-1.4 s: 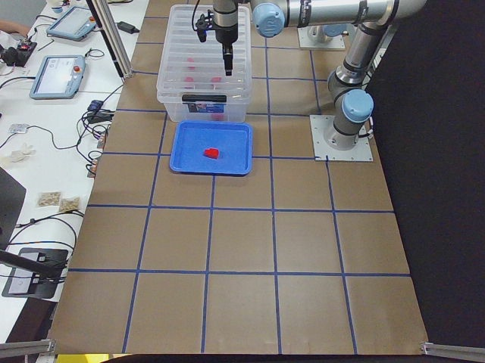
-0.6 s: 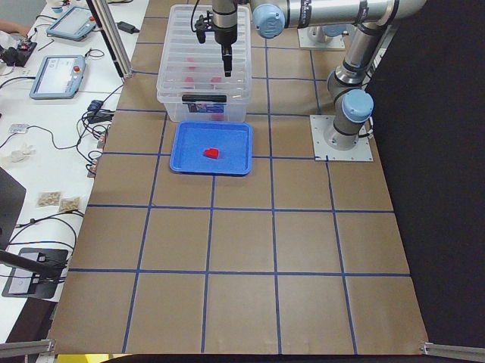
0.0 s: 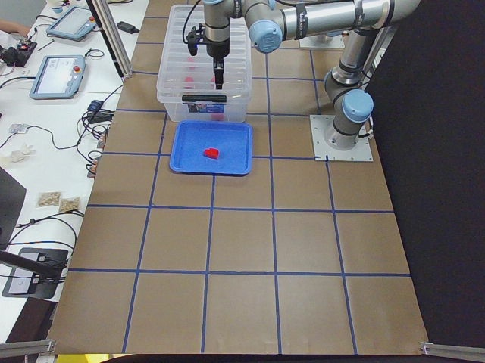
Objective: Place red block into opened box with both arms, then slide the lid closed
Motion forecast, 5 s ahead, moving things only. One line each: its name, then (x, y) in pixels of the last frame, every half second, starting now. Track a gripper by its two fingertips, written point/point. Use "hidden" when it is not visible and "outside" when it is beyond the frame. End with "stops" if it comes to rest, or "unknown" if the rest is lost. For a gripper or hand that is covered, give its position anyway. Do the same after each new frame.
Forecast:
red block: (211, 154) (211, 154) (211, 154) (211, 154) (211, 154) (210, 154) (209, 154) (201, 148) (192, 119) (186, 86) (196, 70)
clear plastic box lid: (206, 48) (206, 48) (206, 48) (206, 48) (207, 40) (207, 32) (208, 24) (209, 18) stops
robot's left gripper: (220, 89)/(219, 73) (213, 122)/(215, 104) (208, 144)/(212, 125) (214, 155)/(217, 137) (216, 160)/(220, 142) (215, 163)/(218, 147) (216, 160)/(217, 155) (209, 155)/(211, 150) (197, 134)/(199, 128) (194, 91)/(195, 86) (204, 74)/(205, 70)
robot's right gripper: outside outside (207, 5)/outside (208, 11)/(208, 1) (208, 7)/outside (207, 1)/outside outside outside outside outside outside

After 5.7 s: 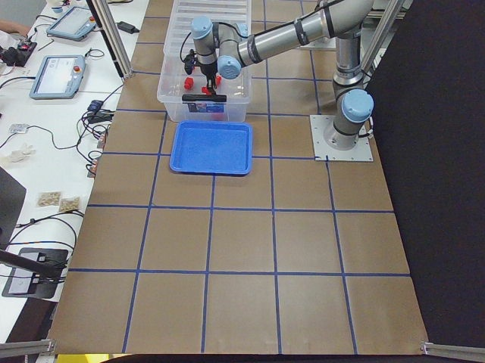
clear plastic box lid: (209, 17) (209, 17) (209, 17) (209, 17) (209, 17) (209, 17) (209, 17) (209, 17) (209, 17) (208, 20) (208, 29)
robot's left gripper: (215, 94)/(215, 90) (216, 102)/(217, 98) (217, 106)/(217, 102) (216, 108)/(217, 95) (207, 95)/(208, 80) (198, 78)/(200, 61) (212, 68)/(213, 51) (218, 72)/(219, 55) (221, 74)/(222, 59) stops

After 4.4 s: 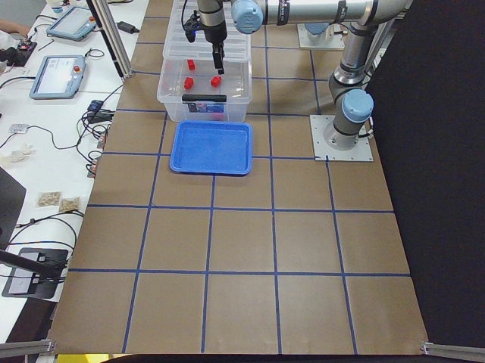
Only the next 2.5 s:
clear plastic box lid: (208, 19) (208, 28) (207, 37) (207, 44) stops
robot's right gripper: outside outside (208, 2)/outside (208, 5)/outside outside outside

